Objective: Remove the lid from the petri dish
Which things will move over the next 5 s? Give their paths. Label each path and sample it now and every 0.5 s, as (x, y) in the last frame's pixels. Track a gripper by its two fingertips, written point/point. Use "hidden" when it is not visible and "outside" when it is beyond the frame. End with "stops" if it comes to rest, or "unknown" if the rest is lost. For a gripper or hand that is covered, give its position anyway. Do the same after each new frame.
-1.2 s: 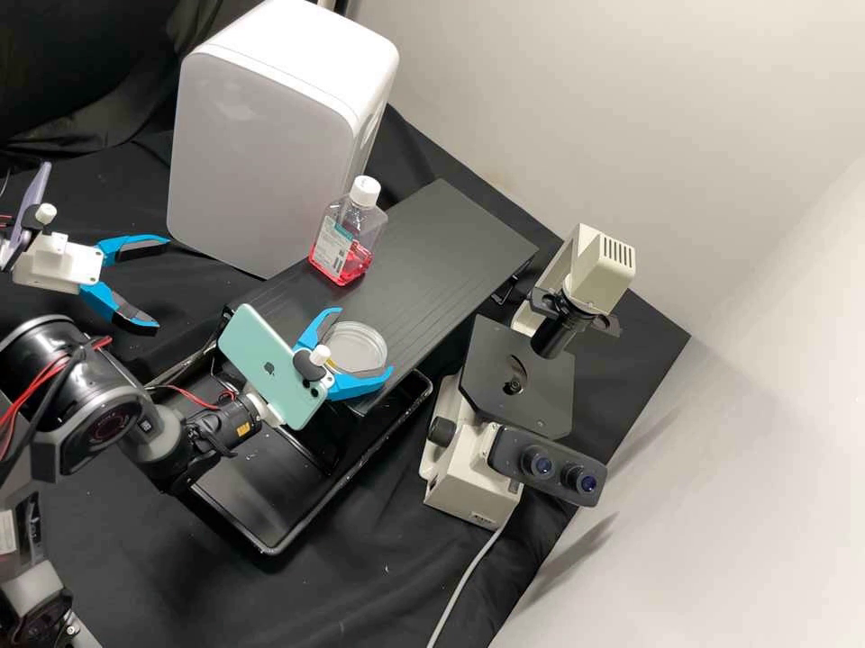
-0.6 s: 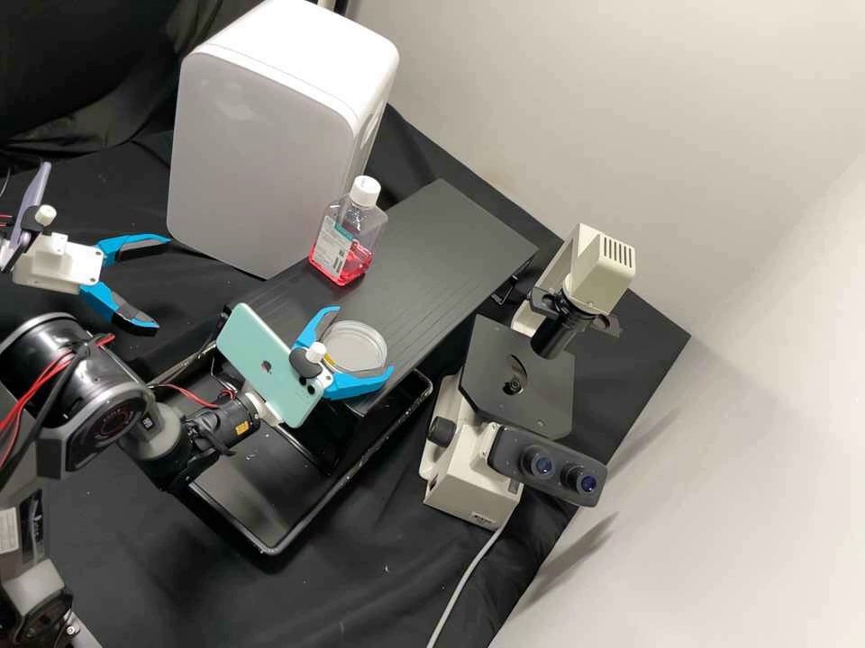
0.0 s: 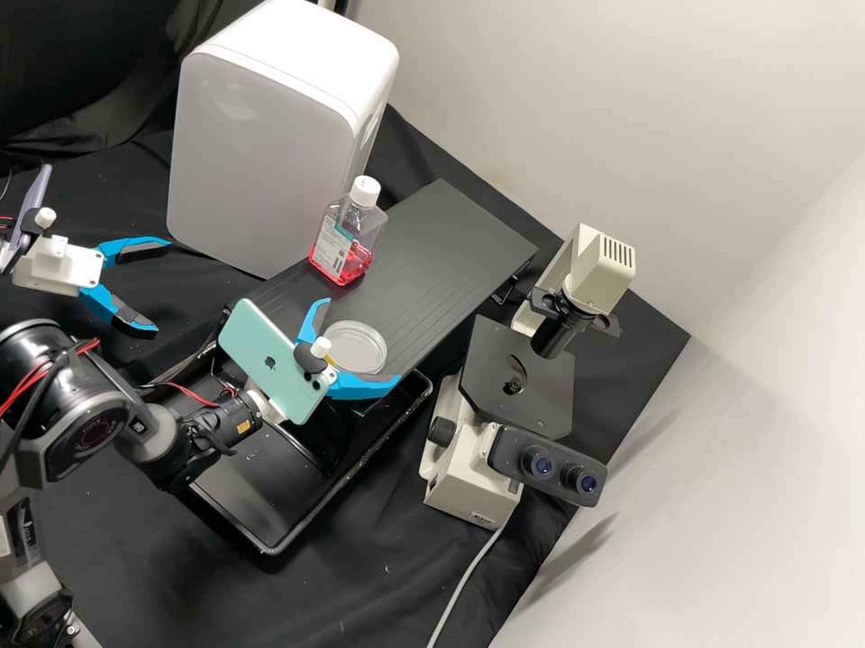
robot's right gripper: (395, 383)/(326, 306) (391, 369)/(341, 313) (391, 369)/(341, 312) (397, 383)/(328, 304) (395, 380)/(325, 303) (391, 375)/(320, 299) (391, 377)/(320, 303) (385, 364)/(334, 311) (385, 364)/(334, 310) (387, 359)/(336, 304) (396, 365)/(322, 286)

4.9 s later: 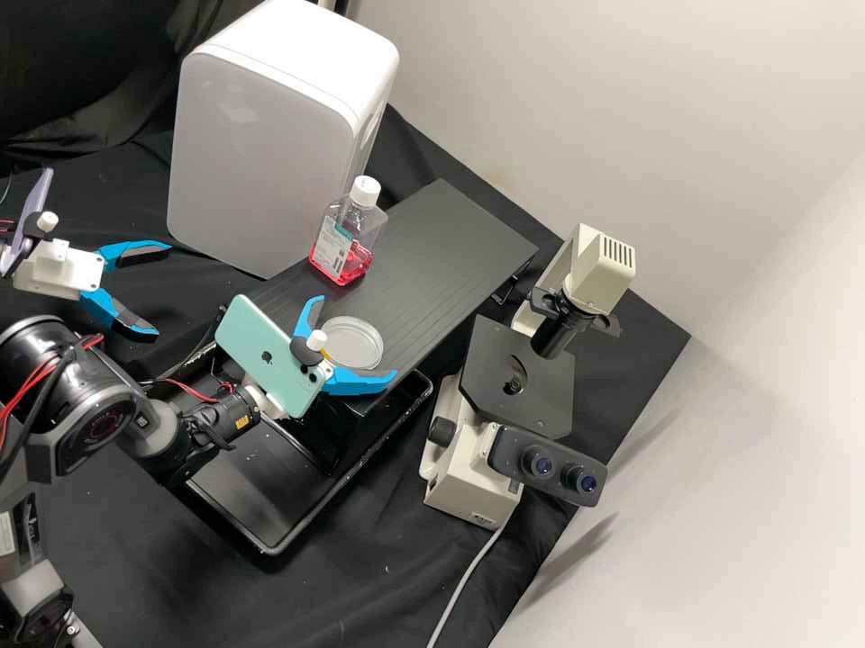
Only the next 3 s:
clear petri dish lid: (350, 342) (350, 342) (351, 341) (351, 338) (332, 322) (316, 312) (316, 312)
robot's right gripper: (385, 364)/(334, 311) (385, 364)/(334, 311) (385, 363)/(334, 310) (390, 351)/(336, 294) (389, 356)/(313, 281) (374, 343)/(296, 274) (373, 348)/(298, 281)

